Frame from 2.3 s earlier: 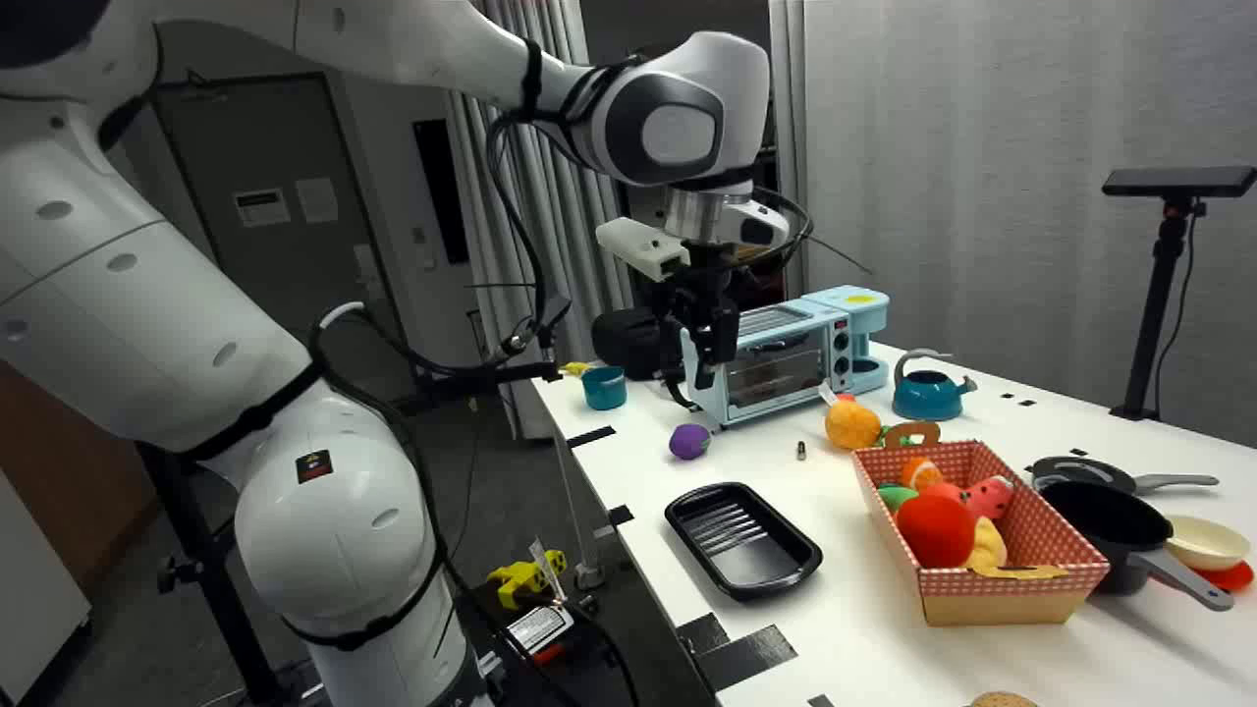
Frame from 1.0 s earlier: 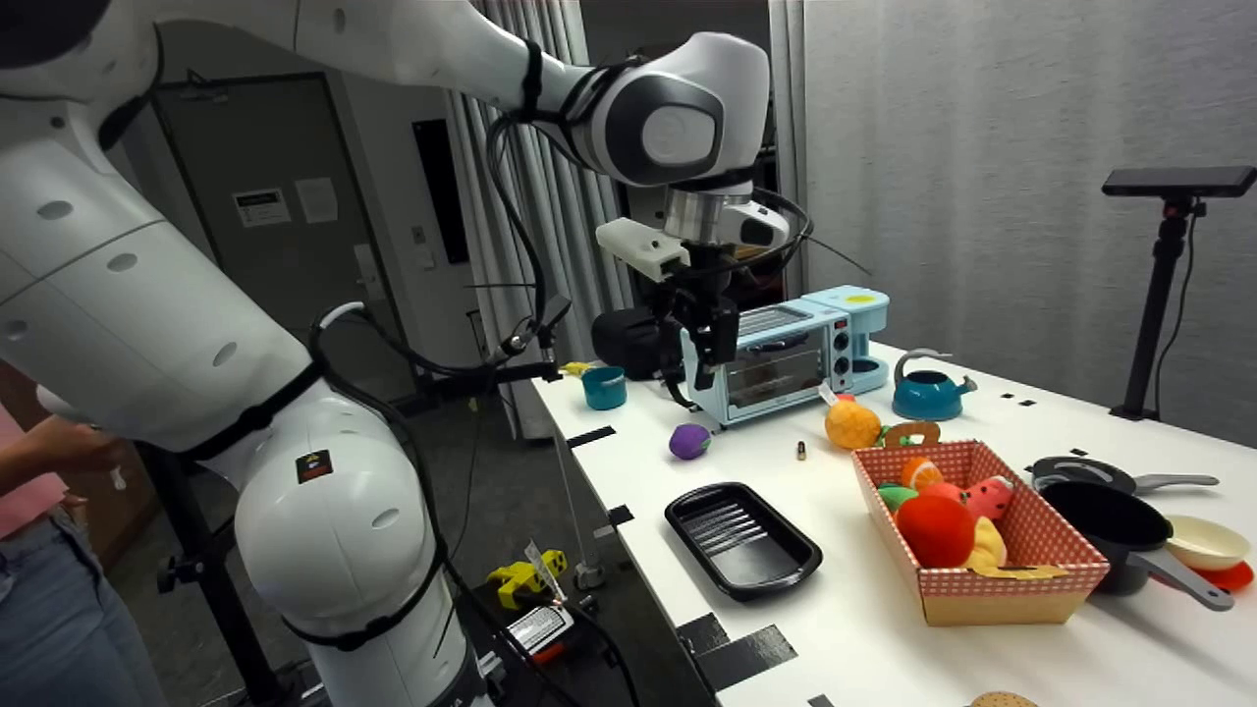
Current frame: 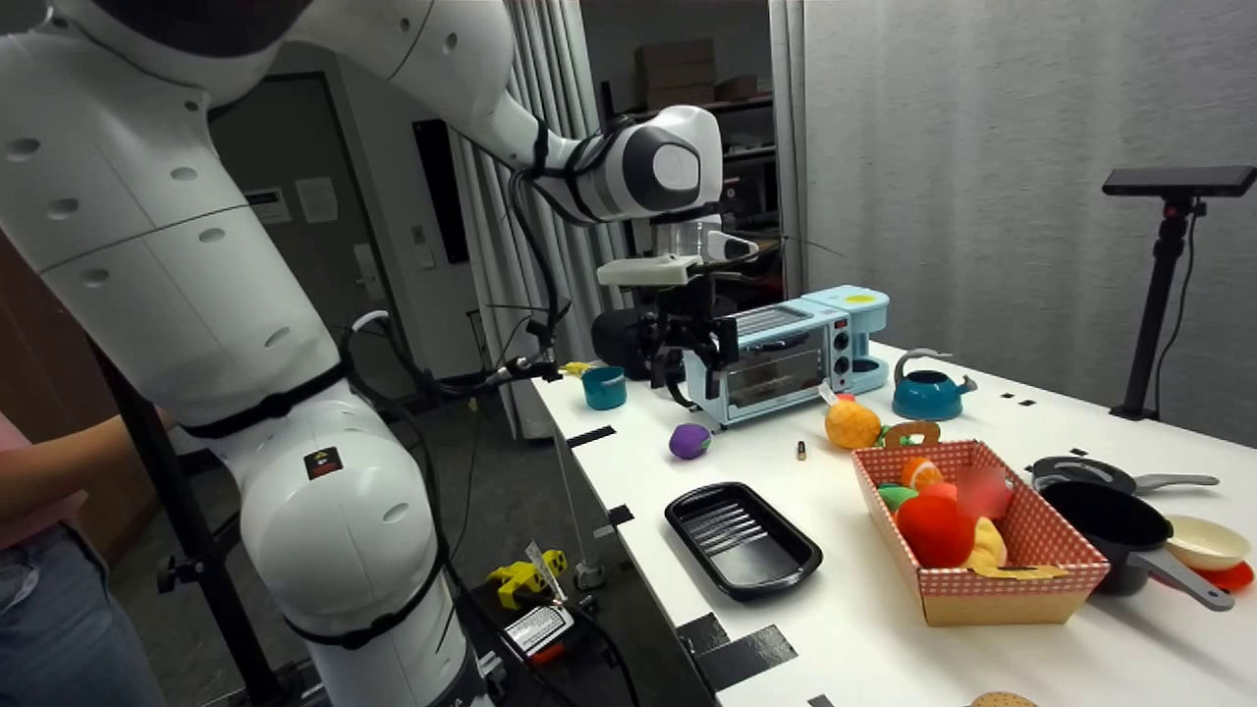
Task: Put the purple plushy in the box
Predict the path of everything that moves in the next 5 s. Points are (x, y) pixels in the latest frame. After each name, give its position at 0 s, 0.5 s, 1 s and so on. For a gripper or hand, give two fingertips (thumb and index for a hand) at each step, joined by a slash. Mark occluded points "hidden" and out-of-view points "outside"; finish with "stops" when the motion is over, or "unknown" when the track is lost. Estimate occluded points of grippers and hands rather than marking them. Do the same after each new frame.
human hand: (185, 401)/(200, 409) (201, 362)/(222, 368) (177, 320)/(207, 319) (176, 350)/(208, 345) (179, 392)/(212, 382) (180, 416)/(214, 404) (180, 421)/(215, 407) (179, 425)/(216, 410) (185, 422)/(222, 407) (184, 425)/(217, 413) (173, 436)/(208, 428)
gripper: (713, 397)/(662, 388) (717, 395)/(664, 395) (714, 380)/(663, 386) (713, 381)/(662, 386) (713, 383)/(662, 388) (711, 397)/(661, 402) (709, 403)/(663, 408) (715, 409)/(671, 414) (713, 427)/(669, 431) (710, 431)/(668, 433) (704, 435)/(679, 437)

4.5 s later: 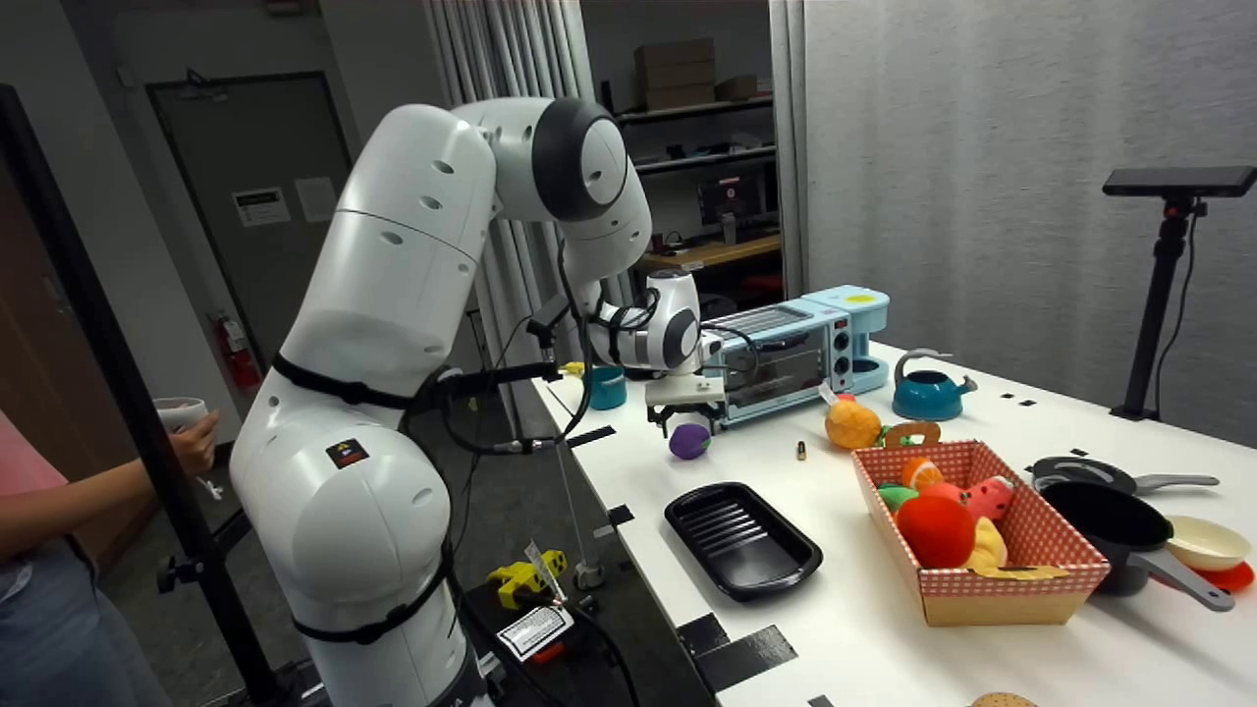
purple plushy: (689, 442) (691, 440) (703, 419) (716, 397) (760, 349) (806, 302) (839, 267) (865, 262) (899, 268) (905, 272) (908, 338)
human hand: (185, 424)/(218, 412) (174, 435)/(209, 427) (137, 438)/(175, 435) (98, 440)/(139, 442) (55, 465)/(108, 483) (31, 497)/(95, 526) (47, 522)/(112, 558) (47, 539)/(102, 584) (54, 561)/(105, 611) (49, 564)/(92, 626) (39, 545)/(80, 604)
gripper: (711, 431)/(668, 433) (705, 435)/(678, 437) (701, 434)/(691, 434) (717, 399)/(710, 399) (755, 340)/(747, 340) (811, 297)/(802, 297) (837, 267)/(828, 266) (860, 263)/(851, 261) (898, 268)/(889, 265) (904, 276)/(895, 272) (909, 281)/(874, 264)

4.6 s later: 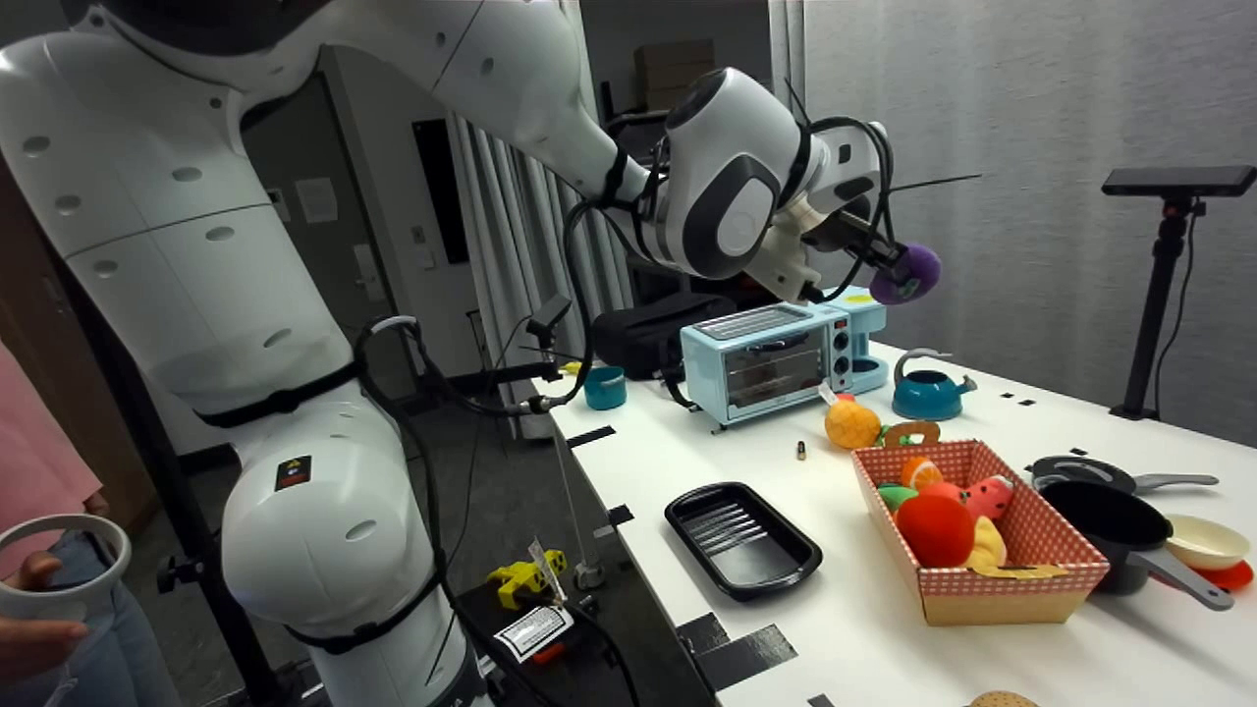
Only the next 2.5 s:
purple plushy: (905, 273) (909, 355) (912, 437) (913, 469) stops
human hand: (47, 564)/(88, 628) (37, 541)/(78, 598) (26, 518)/(67, 568) (31, 490)/(67, 529) (47, 458)/(75, 484) (63, 427)/(82, 439)
gripper: (904, 277)/(892, 271) (910, 281)/(870, 261) (904, 274)/(856, 252) (874, 259)/(826, 240) stops

